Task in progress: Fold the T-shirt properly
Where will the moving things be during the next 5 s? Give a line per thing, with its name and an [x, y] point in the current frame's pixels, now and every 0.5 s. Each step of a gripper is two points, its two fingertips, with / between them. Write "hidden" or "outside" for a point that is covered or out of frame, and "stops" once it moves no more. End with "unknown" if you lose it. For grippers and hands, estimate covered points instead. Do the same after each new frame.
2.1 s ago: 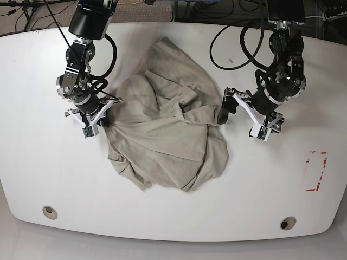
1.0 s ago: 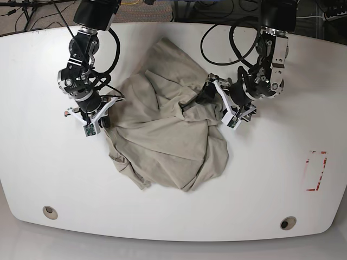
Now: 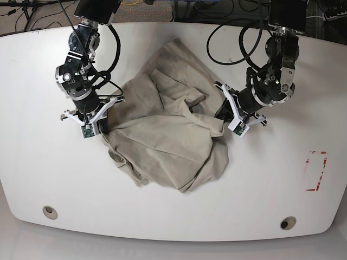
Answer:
beige T-shirt: [169, 123] [184, 132] [194, 151] [199, 192] [207, 225] [210, 218] [198, 177] [194, 145] [198, 132] [199, 126] [199, 120]
robot's left gripper: [218, 123]/[217, 122] [248, 144]/[247, 144] [264, 175]/[263, 175] [287, 240]/[285, 239] outside outside [302, 182]/[301, 181] [289, 113]/[288, 113] [293, 86]/[292, 86] [295, 77]/[293, 75] [299, 77]/[290, 73]
robot's right gripper: [104, 134]/[102, 135] [102, 152]/[100, 152] [93, 192]/[91, 193] [90, 245]/[88, 246] outside outside [85, 175]/[83, 176] [98, 121]/[96, 122] [106, 107]/[104, 108] [110, 92]/[109, 93] [107, 78]/[106, 79]

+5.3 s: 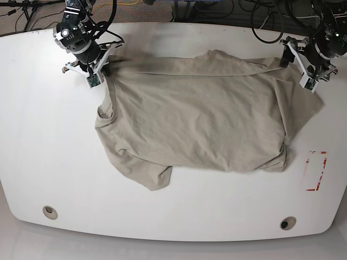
beige T-shirt: [200, 117] [200, 117] [200, 117] [200, 117] [199, 117] [199, 117] [203, 120] [208, 123] [204, 143] [208, 188] [204, 227]
robot's left gripper: [304, 79]/[284, 70] [339, 105]/[317, 103] [341, 100]/[323, 102] [326, 101]/[309, 103] [321, 108]/[305, 111] [307, 112]/[307, 112] [333, 120]/[332, 119] outside [333, 188]/[332, 188] [346, 246]/[345, 246] outside
robot's right gripper: [107, 76]/[105, 77] [107, 79]/[106, 79] [110, 80]/[109, 80] [110, 80]/[109, 80] [110, 80]/[109, 80] [110, 83]/[109, 83] [109, 87]/[108, 88] [107, 109]/[105, 110] [87, 156]/[85, 157] [61, 213]/[59, 214] outside

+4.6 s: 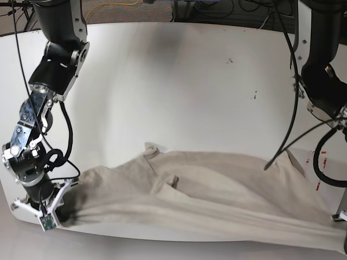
beige T-shirt: [209, 198] [203, 234] [196, 209] [190, 151] [193, 119] [195, 111] [198, 105] [200, 101] stops
robot's left gripper: outside outside outside/[346, 240] [323, 150]/[322, 150] [314, 99]/[313, 99] [317, 82]/[316, 82] [328, 73]/[327, 73] [326, 63]/[323, 62] [336, 76]/[316, 73] outside/[328, 103] outside/[331, 114]
robot's right gripper: [60, 226]/[58, 227] outside [50, 213]/[48, 213] [75, 130]/[73, 131] [90, 93]/[88, 93] [94, 79]/[92, 79] [97, 71]/[95, 72] [99, 68]/[93, 71] [106, 70]/[85, 79] [103, 108]/[82, 115] [102, 138]/[83, 143]

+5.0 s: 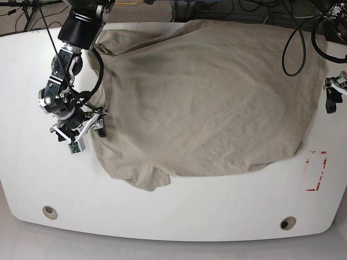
beige T-shirt: [201, 100] [201, 100] [201, 100] [201, 100] [201, 100] [201, 100] [201, 100] [201, 100] [205, 96] [200, 130] [196, 164]
robot's left gripper: outside/[331, 114] outside/[333, 115] outside/[327, 124] [336, 145]/[316, 146] [315, 152]/[296, 156] [308, 148]/[291, 154] [302, 149]/[292, 153] [293, 151]/[292, 151] [306, 163]/[305, 163] [309, 170]/[308, 169] [325, 208]/[324, 208]
robot's right gripper: [102, 138]/[83, 143] [105, 135]/[88, 138] [108, 137]/[96, 138] [105, 137]/[104, 137] [106, 136]/[105, 136] [106, 136]/[105, 136] [106, 135]/[105, 136] [106, 135]/[105, 136] [102, 131]/[102, 131] [104, 142]/[103, 142] [85, 180]/[84, 180]

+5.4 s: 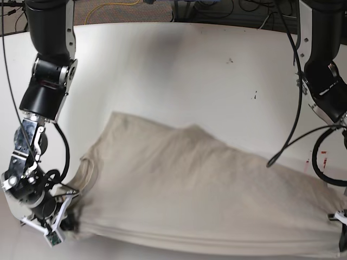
beige T-shirt: [192, 191] [199, 216] [198, 210] [186, 157] [185, 135] [186, 128] [187, 125] stops
robot's left gripper: outside outside [334, 220]/[332, 220] [308, 146]/[307, 146] [303, 113]/[302, 113] [303, 97]/[302, 97] [303, 99]/[295, 96] [312, 111]/[293, 102] [325, 139]/[305, 132] [317, 142]/[298, 139] [327, 133]/[309, 131]
robot's right gripper: [64, 232]/[63, 233] outside [56, 206]/[55, 207] [83, 127]/[82, 127] [85, 103]/[84, 103] [89, 93]/[88, 93] [92, 88]/[88, 89] [98, 89]/[80, 98] [103, 101]/[85, 111] [106, 127]/[89, 135] [101, 158]/[84, 162]

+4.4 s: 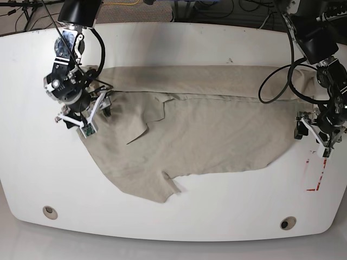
beige T-shirt: [187, 124] [187, 124] [187, 124] [187, 124] [187, 124] [187, 124] [187, 124] [187, 124] [187, 124] [187, 124] [189, 114]
robot's left gripper: [316, 143]/[298, 139] [324, 135]/[306, 133] [314, 136]/[296, 133] [313, 129]/[293, 122] [321, 113]/[300, 107] [324, 104]/[303, 99] [323, 99]/[302, 94] [323, 95]/[303, 91] [315, 82]/[297, 79] [314, 82]/[302, 81] [310, 76]/[305, 75]
robot's right gripper: [107, 120]/[89, 128] [101, 154]/[84, 159] [101, 155]/[86, 158] [101, 130]/[83, 138] [94, 91]/[76, 97] [88, 80]/[69, 84] [88, 81]/[78, 83] [86, 81]/[83, 82] [86, 81]/[83, 82] [86, 81]/[83, 81] [86, 71]/[83, 71]

